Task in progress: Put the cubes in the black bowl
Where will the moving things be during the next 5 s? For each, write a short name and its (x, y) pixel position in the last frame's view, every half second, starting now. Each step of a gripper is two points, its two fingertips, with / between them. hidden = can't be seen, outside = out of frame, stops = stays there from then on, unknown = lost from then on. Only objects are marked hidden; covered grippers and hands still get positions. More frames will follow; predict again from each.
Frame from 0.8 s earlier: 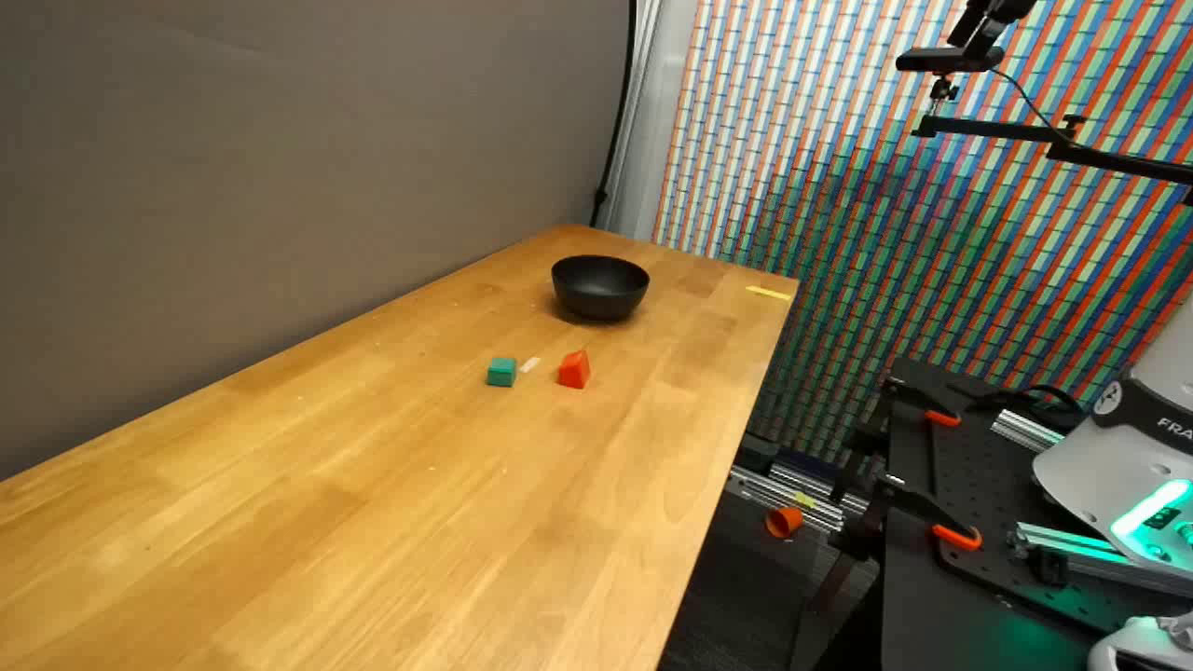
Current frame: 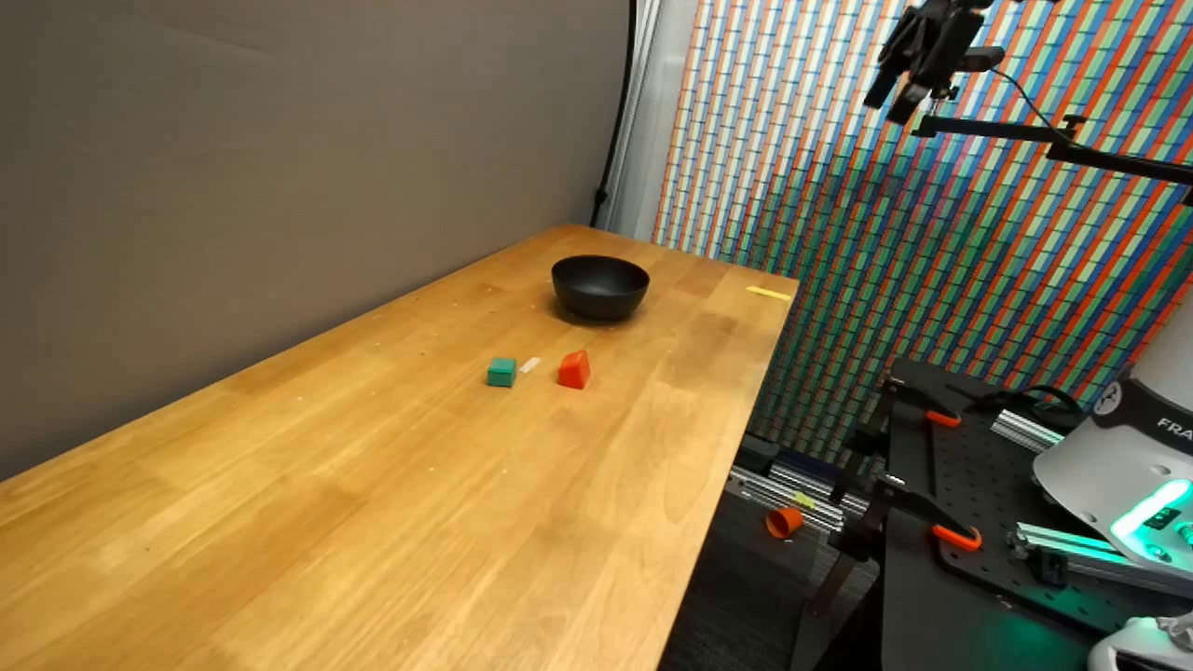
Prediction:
red block: (574, 369) (574, 369) (574, 369) (574, 369) (574, 369) (575, 370) (581, 356) (599, 299) (617, 265) (609, 293) (596, 291)
gripper: (867, 109)/(890, 125) (755, 230)/(793, 251) (682, 307)/(719, 339) (636, 323)/(647, 357) (605, 353)/(604, 388) (576, 358)/(573, 394) (582, 361)/(581, 380) (604, 288)/(603, 306) (622, 256)/(620, 274) (621, 259)/(620, 284) (586, 281)/(585, 315)

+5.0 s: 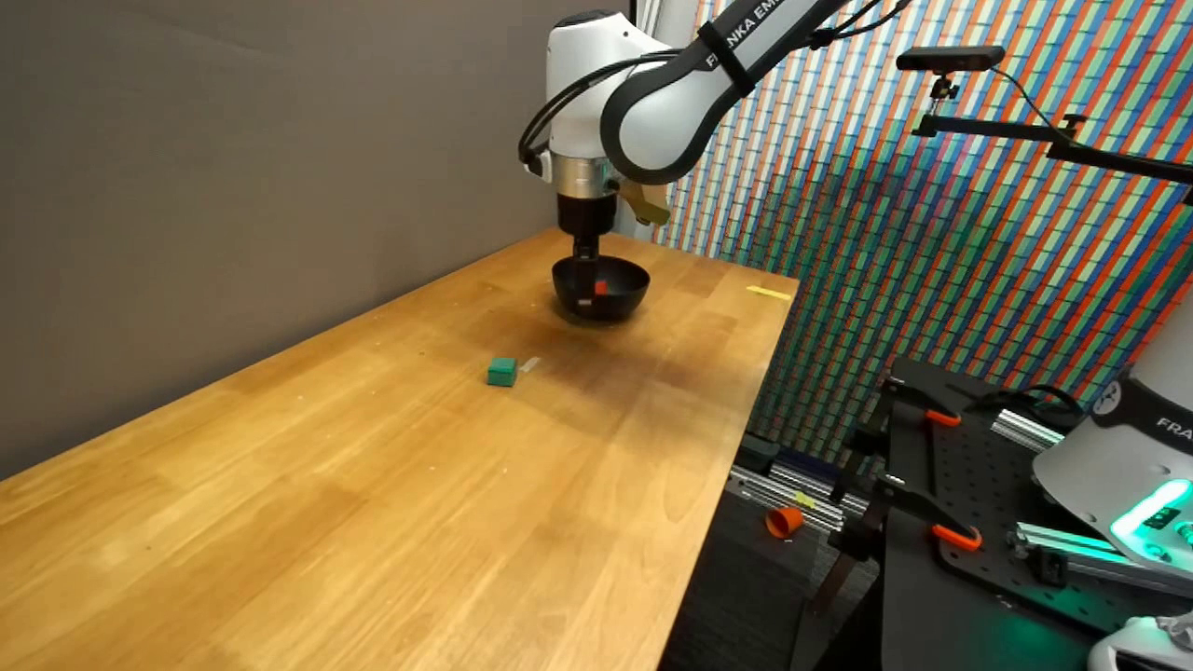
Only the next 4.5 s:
green cube: (501, 371) (501, 371) (501, 371) (498, 364) (497, 361) (496, 360) (496, 362) (496, 363) (513, 311) (562, 245)
gripper: (586, 281)/(585, 315) (550, 324)/(550, 360) (519, 372)/(522, 414) (500, 368)/(505, 412) (482, 333)/(485, 376) (509, 345)/(513, 382) (506, 358)/(510, 382) (499, 363)/(504, 385) (512, 316)/(515, 334) (568, 224)/(570, 241)

